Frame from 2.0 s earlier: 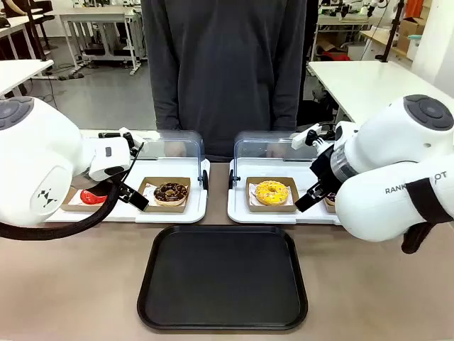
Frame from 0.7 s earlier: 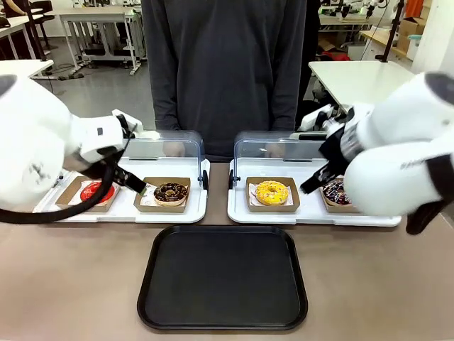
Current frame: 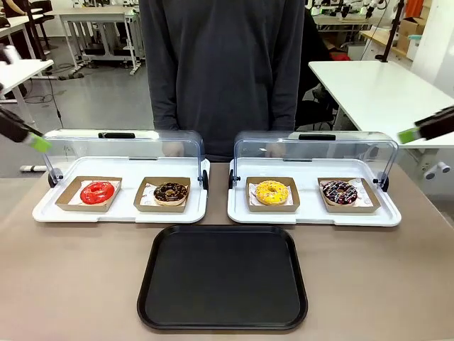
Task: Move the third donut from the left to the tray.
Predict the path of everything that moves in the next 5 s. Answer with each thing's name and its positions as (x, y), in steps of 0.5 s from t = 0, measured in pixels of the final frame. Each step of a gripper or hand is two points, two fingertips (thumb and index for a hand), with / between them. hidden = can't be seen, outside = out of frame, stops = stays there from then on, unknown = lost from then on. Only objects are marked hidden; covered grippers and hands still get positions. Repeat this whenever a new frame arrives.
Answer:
robot's left gripper: (50, 154)/(45, 143) outside outside outside stops
robot's right gripper: (420, 128)/(405, 138) outside outside outside outside stops

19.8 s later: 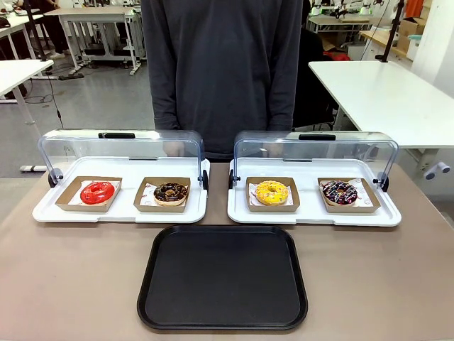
hand on the left: (181, 156)/(176, 163) (181, 156)/(176, 163) (182, 156)/(177, 163) (182, 156)/(177, 163) (182, 156)/(177, 163) (182, 156)/(177, 163) (182, 156)/(177, 163) (179, 156)/(174, 163) (170, 156)/(165, 163) (173, 156)/(168, 163) (177, 156)/(172, 163)
hand on the right: (265, 156)/(270, 163) (266, 156)/(270, 163) (266, 156)/(270, 163) (266, 156)/(270, 163) (268, 156)/(273, 162) (274, 145)/(277, 154) (280, 106)/(277, 126) (268, 119)/(268, 139) stops

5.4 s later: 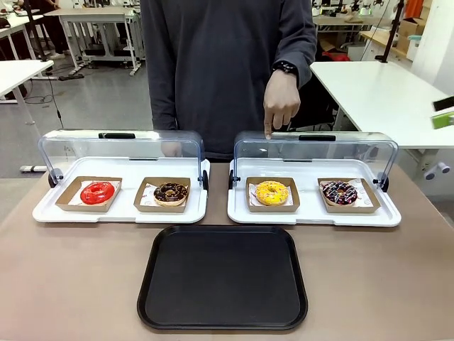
robot's right gripper: (431, 108)/(429, 122) (355, 149)/(356, 178) (324, 178)/(327, 210) (325, 177)/(328, 209) (307, 180)/(312, 209) (295, 182)/(299, 209) (291, 185)/(295, 211) (289, 189)/(292, 214) (288, 194)/(290, 212) (289, 203)/(290, 209) (290, 207)/(290, 207)

